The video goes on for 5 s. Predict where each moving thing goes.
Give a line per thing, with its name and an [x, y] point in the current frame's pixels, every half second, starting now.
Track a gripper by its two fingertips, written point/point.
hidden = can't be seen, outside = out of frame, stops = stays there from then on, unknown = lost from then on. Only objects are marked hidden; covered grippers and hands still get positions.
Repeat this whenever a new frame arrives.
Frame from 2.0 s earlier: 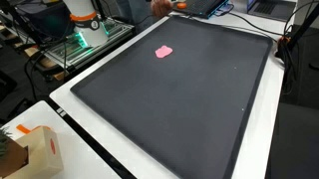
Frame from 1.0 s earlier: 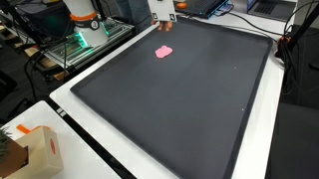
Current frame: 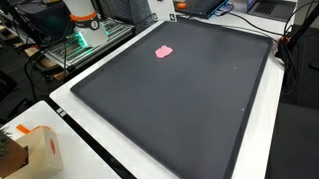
white dough scraper: [161, 9] [163, 11] [164, 12] [165, 20] [166, 26] [167, 27] [168, 29] [169, 31] [172, 32] [175, 32] [175, 34]
gripper: [161, 1]/[161, 0] [161, 1]/[161, 0] [162, 2]/[163, 2] [167, 15]/[168, 14] [168, 21]/[168, 21] [170, 22]/[170, 22] [171, 24]/[172, 24] [172, 27]/[173, 27] [176, 27]/[176, 27] [178, 27]/[179, 27] [178, 30]/[178, 29]

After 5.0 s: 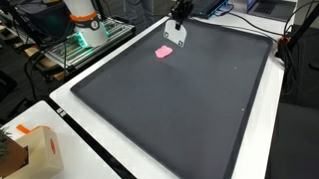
white dough scraper: [175, 34] [169, 40] [163, 45] [156, 51] [152, 55] [151, 54] [150, 46] [153, 31] [158, 11] [159, 5] [159, 7]
gripper: [178, 30]/[178, 29] [168, 37]/[169, 36] [156, 44]/[157, 43] [151, 48]/[152, 47] [148, 51]/[149, 51] [148, 50]/[148, 50] [149, 44]/[149, 44] [154, 29]/[154, 28] [160, 3]/[160, 3] outside [161, 1]/[161, 1]

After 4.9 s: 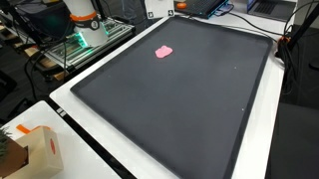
white dough scraper: [159, 5] [157, 19] [155, 32] [153, 45] [156, 45] [159, 45] [165, 45] [170, 46] [169, 47] [163, 48] [158, 51]
pink dough lump: [163, 52] [163, 52] [163, 52] [164, 52] [164, 52] [164, 52] [165, 52] [165, 52] [165, 53] [163, 55] [158, 60]
gripper: outside [160, 18]/[160, 18] [157, 34]/[157, 34] [155, 41]/[155, 41] [158, 42]/[158, 42] [161, 42]/[161, 41] [167, 42]/[167, 42] [173, 42]/[173, 42] [172, 44]/[172, 43] [166, 44]/[166, 44] [160, 48]/[160, 48]

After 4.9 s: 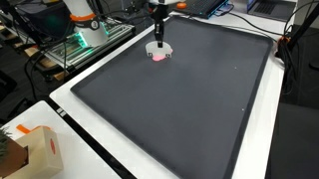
white dough scraper: [159, 50] [157, 51] [160, 38] [164, 23] [167, 16] [170, 19] [172, 24] [175, 26] [178, 28] [180, 29] [182, 30]
pink dough lump: [159, 58] [156, 65] stops
gripper: [161, 47]/[161, 47] [159, 48]/[159, 48] [164, 35]/[164, 35] [166, 17]/[166, 17] [171, 9]/[171, 9] [173, 15]/[174, 15] [176, 20]/[176, 20] [179, 23]/[179, 23] [182, 24]/[183, 24] [185, 25]/[185, 25] [185, 26]/[185, 26]

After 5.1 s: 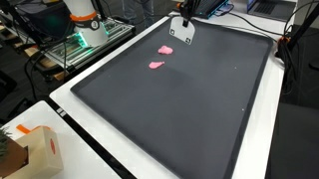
white dough scraper: [182, 30] [174, 37] [167, 43] [158, 49] [150, 52] [144, 57] [139, 61] [136, 63] [137, 59] [139, 44] [144, 20]
gripper: [185, 27]/[185, 26] [177, 31]/[178, 30] [165, 36]/[166, 36] [154, 43]/[155, 42] [147, 47]/[147, 47] [140, 52]/[141, 52] [136, 56]/[137, 55] [133, 57]/[134, 56] [134, 53]/[135, 53] [137, 40]/[137, 40] [142, 16]/[143, 15]

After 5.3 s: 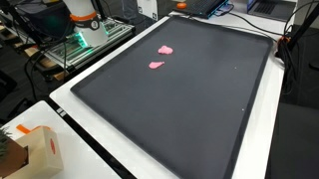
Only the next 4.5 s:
white dough scraper: [147, 6] hidden hidden [160, 1] [163, 11] [165, 28] [164, 40] [161, 50] [158, 56] [157, 58]
gripper: outside outside outside outside [164, 4]/[165, 3] [166, 23]/[166, 23] [164, 38]/[165, 37] [160, 48]/[161, 47] [159, 53]/[160, 53] [157, 54]/[158, 54]

